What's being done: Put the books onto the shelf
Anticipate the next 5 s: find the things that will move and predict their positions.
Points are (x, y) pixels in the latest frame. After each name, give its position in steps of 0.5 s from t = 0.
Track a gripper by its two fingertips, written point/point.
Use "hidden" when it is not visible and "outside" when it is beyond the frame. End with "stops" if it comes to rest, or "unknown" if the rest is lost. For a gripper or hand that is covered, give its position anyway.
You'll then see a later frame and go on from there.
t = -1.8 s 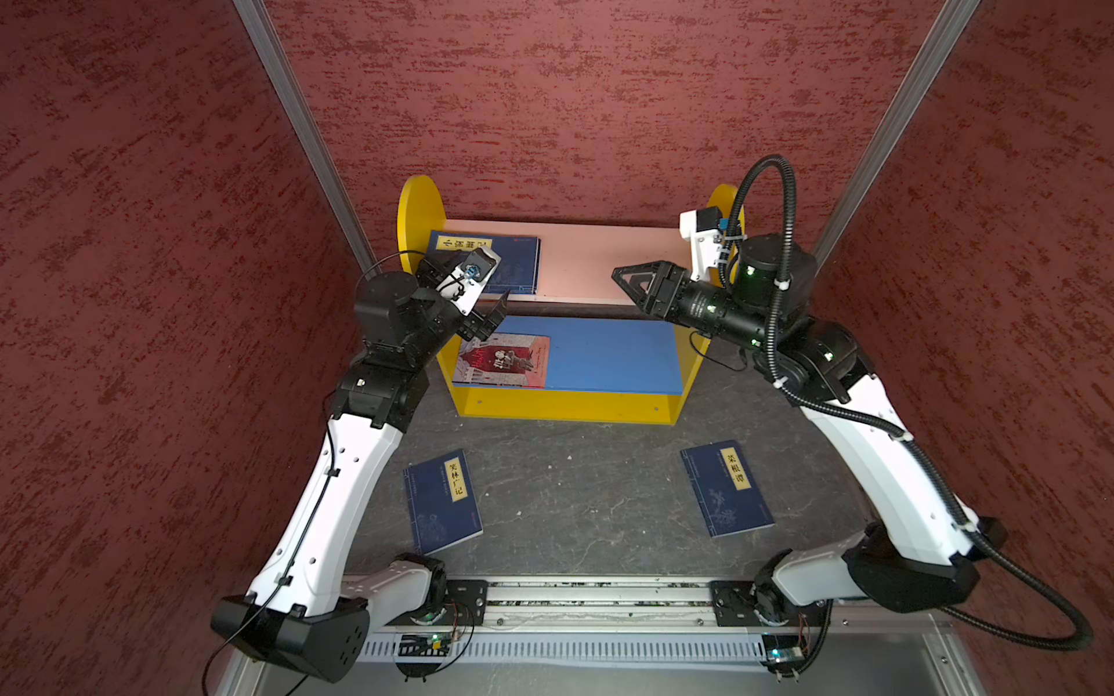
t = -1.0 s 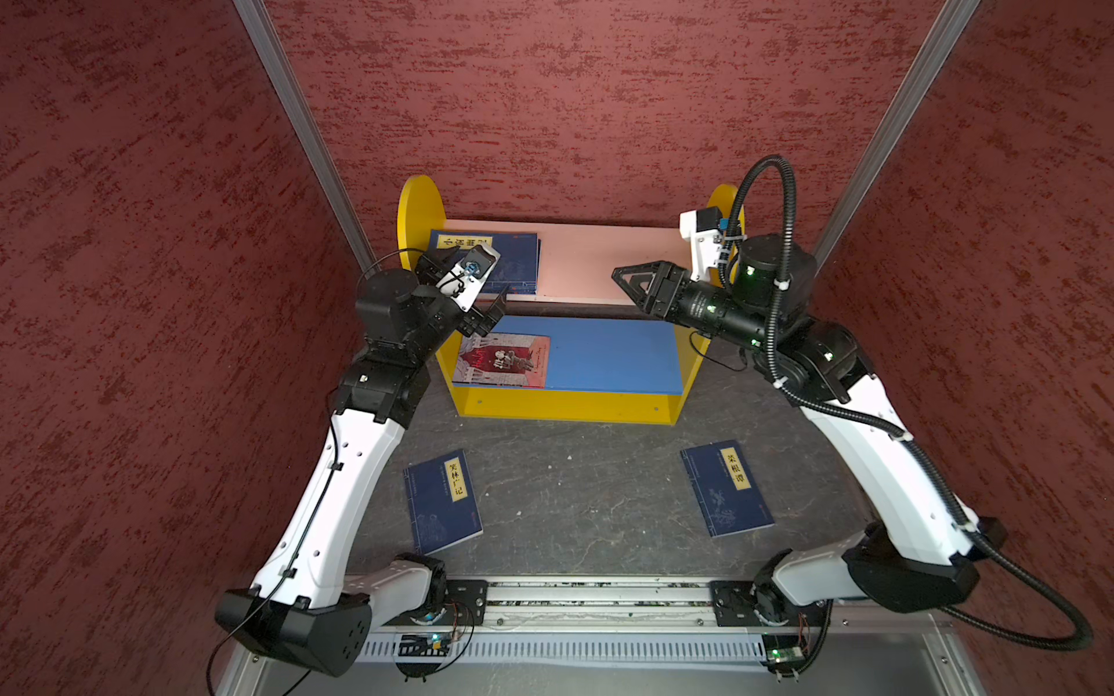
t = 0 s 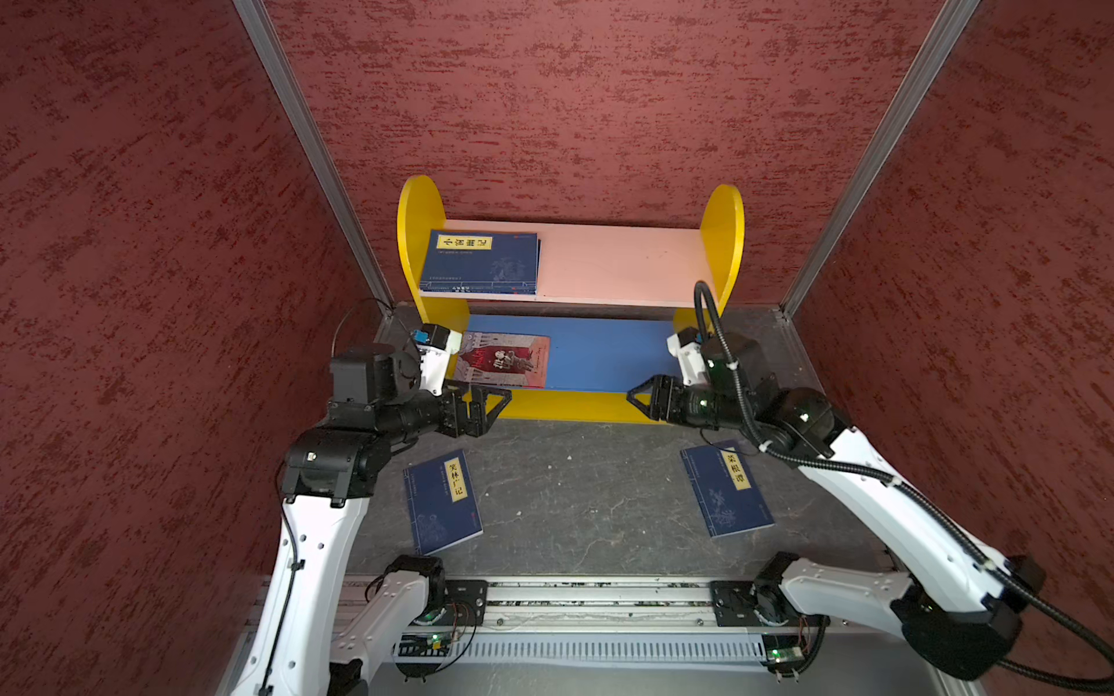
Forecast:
dark blue book with yellow label: (726, 487) (726, 487) (726, 487) (726, 487) (726, 487) (707, 488) (684, 489) (658, 490) (645, 490) (622, 493) (604, 494)
robot's left gripper: (469, 386)/(509, 395) (516, 427)/(544, 429) (525, 436)/(554, 428) (524, 451)/(553, 439) (524, 458)/(552, 441) (531, 461)/(556, 440) (535, 465)/(559, 443) (561, 471)/(588, 462) (576, 462)/(606, 464) (568, 477)/(598, 471) (565, 485)/(594, 477)
robot's right gripper: (627, 398)/(649, 404) (673, 423)/(699, 441) (733, 426)/(759, 458) (747, 434)/(772, 465) (731, 446)/(757, 477) (718, 457)/(741, 488) (665, 473)/(691, 497) (658, 483)/(688, 503) (655, 469)/(683, 488) (622, 468)/(648, 478) (615, 485)/(641, 495)

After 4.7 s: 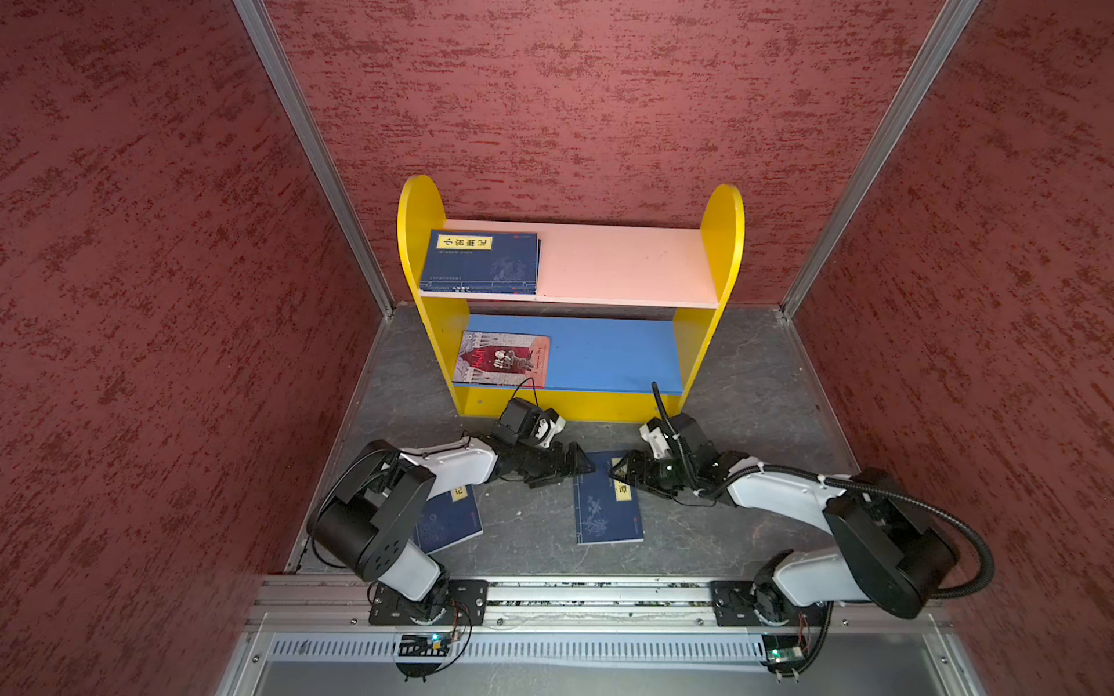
dark blue book with yellow label: (607, 496) (602, 492) (596, 488) (593, 489) (591, 490) (607, 474) (606, 404) (543, 305) (482, 226) stops
robot's left gripper: (564, 478)/(593, 469) (566, 487)/(595, 481) (578, 487)/(604, 482) (569, 484)/(590, 477) (574, 488)/(576, 487) (598, 461)/(600, 461) (586, 400)/(588, 402) (505, 257)/(507, 256) (463, 234)/(463, 230) stops
robot's right gripper: (609, 477)/(634, 487) (616, 488)/(642, 498) (606, 489)/(628, 500) (600, 489)/(622, 500) (604, 487)/(627, 499) (640, 437)/(663, 449) (691, 377)/(705, 386) (628, 310)/(638, 317) (548, 273)/(557, 282) (512, 254)/(521, 262) (515, 248)/(517, 250)

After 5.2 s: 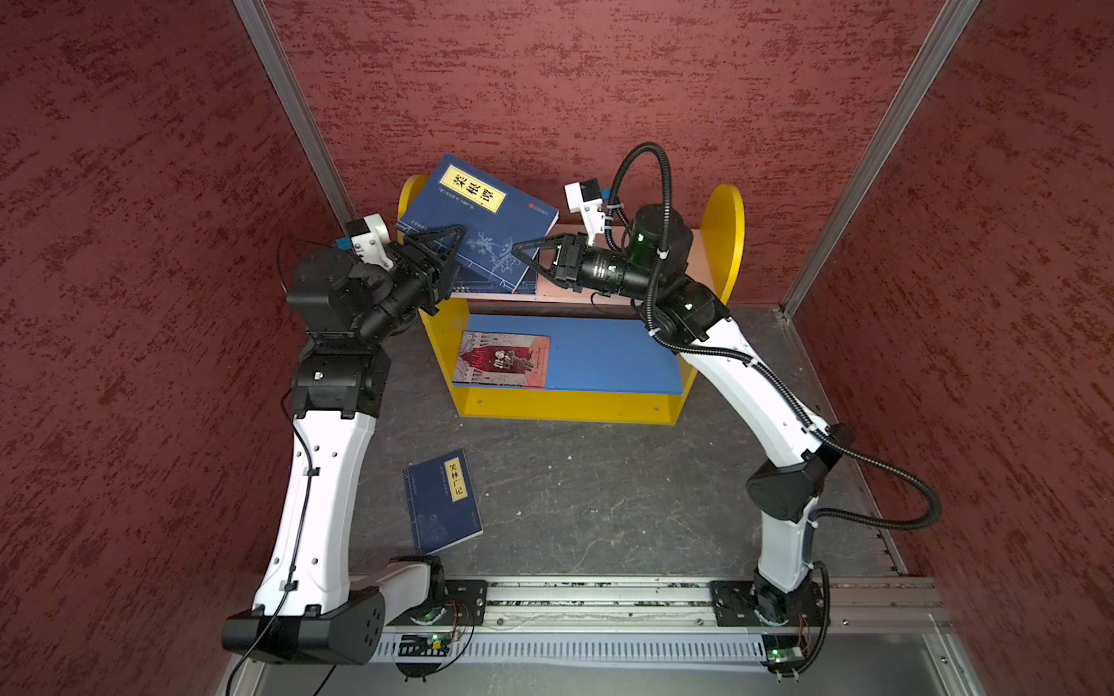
dark blue book with yellow label: (479, 221) (497, 226) (489, 247) (481, 261) (480, 268) (488, 253) (489, 251) stops
robot's left gripper: (461, 247)/(460, 229) (415, 264)/(417, 237) (402, 254)/(404, 225) (423, 251)/(425, 223) (443, 241)/(449, 216) (436, 224)/(450, 213) (447, 230)/(462, 221) (455, 238)/(469, 226) (465, 234)/(479, 219) (491, 236)/(515, 221) (537, 265)/(555, 247)
robot's right gripper: (515, 249)/(516, 250) (531, 249)/(532, 251) (524, 265)/(526, 267) (523, 261)/(525, 265) (522, 263)/(524, 265) (530, 249)/(531, 251) (532, 245)/(533, 248) (531, 242)/(532, 248) (529, 232)/(536, 253) stops

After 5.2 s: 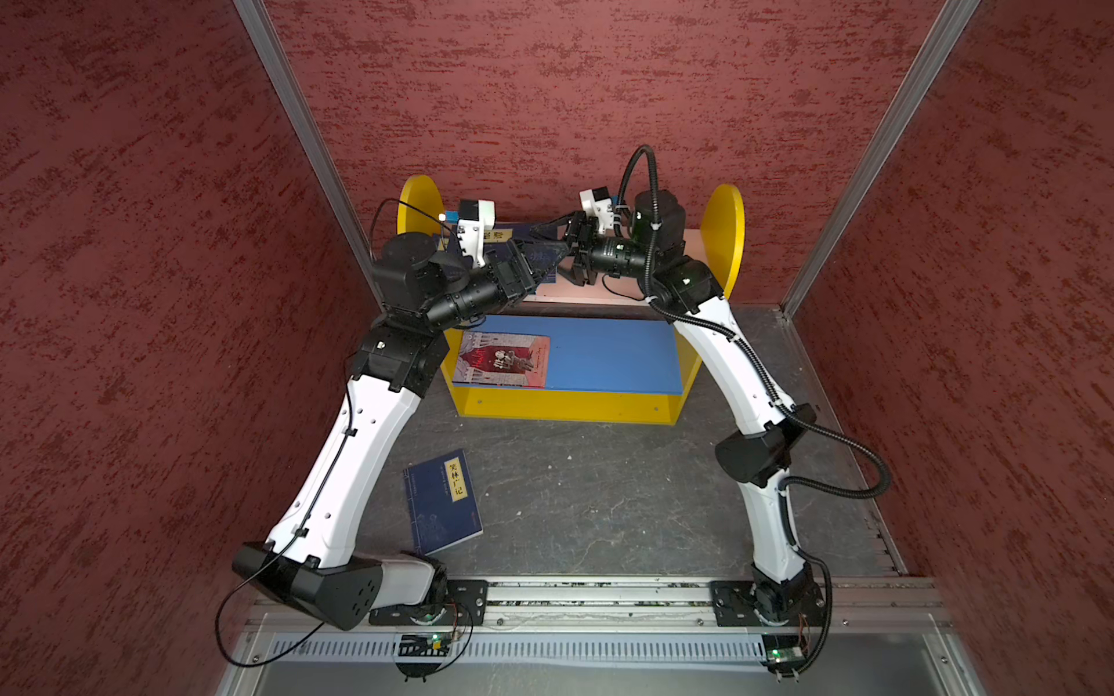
robot's left gripper: (547, 266)/(566, 247) (538, 230)/(577, 246) (541, 248)/(586, 291) (526, 232)/(575, 270) (509, 229)/(561, 262) (519, 239)/(568, 272) (502, 240)/(546, 264) (477, 219)/(534, 245) (462, 259)/(515, 297) (451, 261)/(500, 297) (447, 253)/(496, 287)

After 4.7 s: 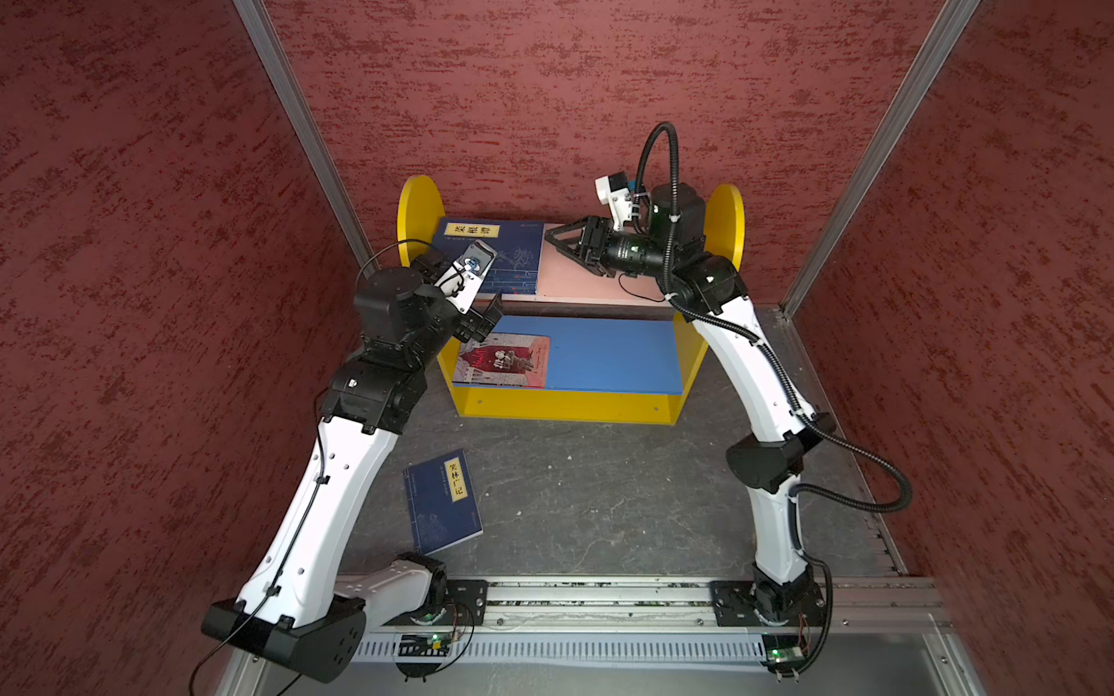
robot's left gripper: (448, 255)/(497, 290) (452, 242)/(503, 278) (464, 190)/(521, 220) (495, 146)/(541, 186) (504, 130)/(539, 172) (488, 120)/(523, 161) (484, 134)/(517, 174) (468, 136)/(503, 176) (465, 139)/(501, 179) (461, 138)/(498, 178) (439, 104)/(487, 143)
robot's right gripper: (548, 234)/(559, 244) (549, 234)/(560, 244) (550, 233)/(561, 244) (563, 245)/(578, 253) (593, 283)/(611, 287) (596, 286)/(614, 290) (593, 287)/(612, 291) (591, 285)/(610, 289) stops

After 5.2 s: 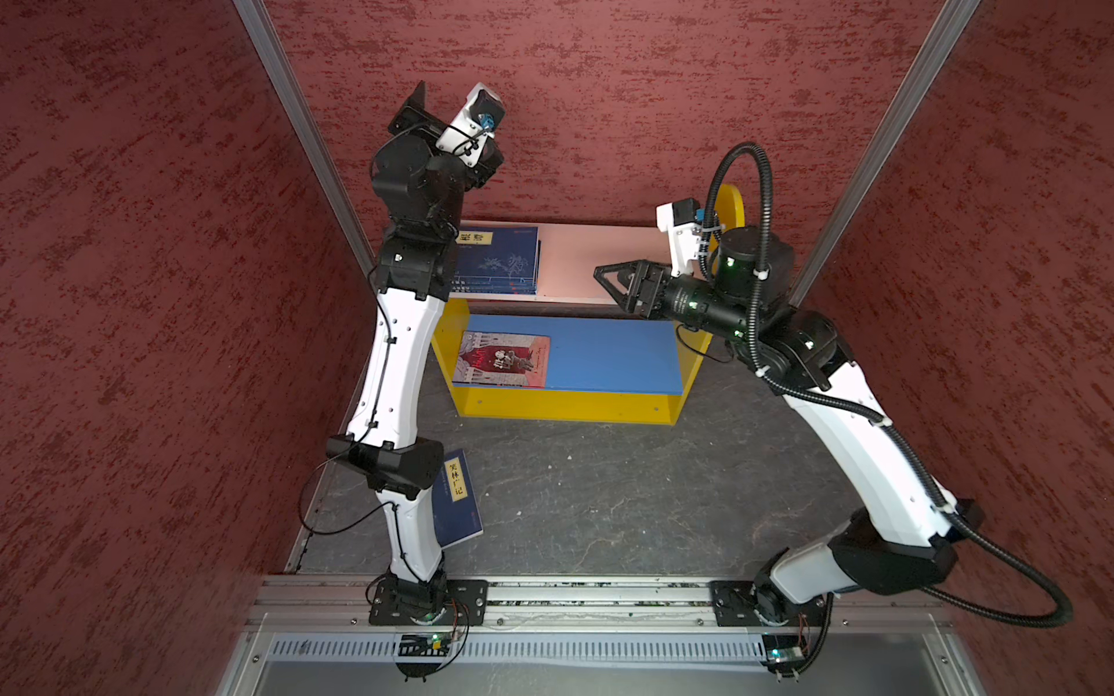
robot's left gripper: (421, 84)/(480, 124) (341, 235)/(421, 257) (378, 429)/(429, 411) (392, 467)/(422, 427) (392, 477)/(418, 435) (373, 472)/(401, 430) (354, 442)/(398, 421) (385, 466)/(431, 461) (388, 473)/(433, 467) (382, 493)/(427, 487) (394, 498)/(437, 497)
robot's right gripper: (595, 273)/(617, 275) (573, 329)/(593, 322) (534, 429)/(555, 418) (527, 449)/(550, 440) (512, 465)/(535, 462) (489, 478)/(510, 474) (476, 489)/(493, 484) (465, 502)/(478, 498) (472, 503)/(472, 503) (479, 506)/(485, 504) (483, 498)/(495, 496)

